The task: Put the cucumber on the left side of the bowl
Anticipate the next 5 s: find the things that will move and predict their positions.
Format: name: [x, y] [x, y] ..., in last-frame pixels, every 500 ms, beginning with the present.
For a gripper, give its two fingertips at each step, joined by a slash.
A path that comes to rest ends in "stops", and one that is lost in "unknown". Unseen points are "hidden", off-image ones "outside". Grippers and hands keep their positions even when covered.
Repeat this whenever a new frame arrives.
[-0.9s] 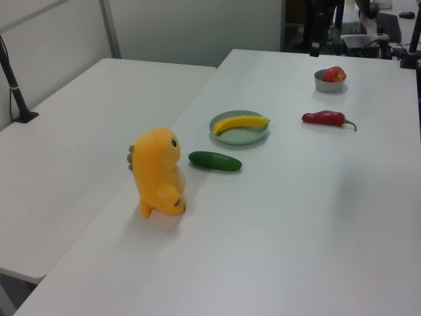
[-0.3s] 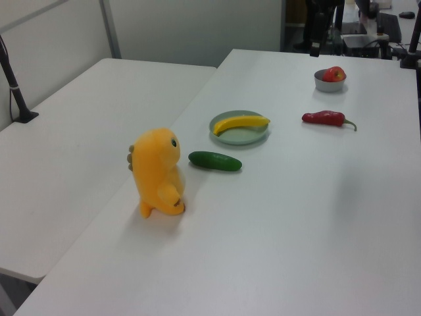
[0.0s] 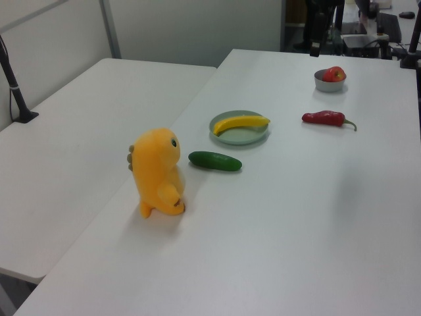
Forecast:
green cucumber: [215, 161] [215, 161] [215, 161] [215, 161] [215, 161] [215, 161] [215, 161] [215, 161] [214, 157] [211, 146] [223, 95]
gripper: [320, 46]/[314, 57] [321, 44]/[315, 55] [319, 53]/[316, 65] [295, 72]/[291, 83] [248, 90]/[239, 101] [224, 125]/[211, 140] [220, 149]/[208, 166] [220, 153]/[209, 170] [216, 158]/[210, 167] [212, 144]/[205, 153] [225, 94]/[217, 100]

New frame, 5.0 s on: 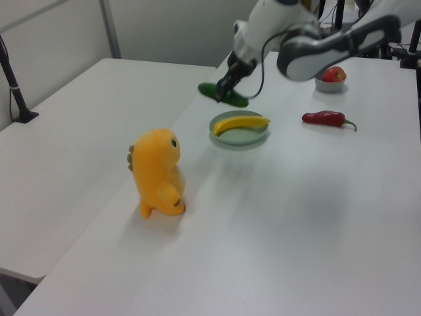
green cucumber: [223, 95] [263, 62] [306, 43] [338, 47] [345, 67] [339, 83] [336, 92] stops
gripper: [225, 94]/[217, 101] [264, 63]/[256, 69] [309, 41]/[306, 47] [338, 50]/[338, 56] [344, 64]/[345, 70] [338, 83]/[338, 90] [336, 84]/[336, 94] [336, 74]/[335, 88] [339, 35]/[334, 44] [348, 10]/[335, 14] [331, 27]/[318, 32]

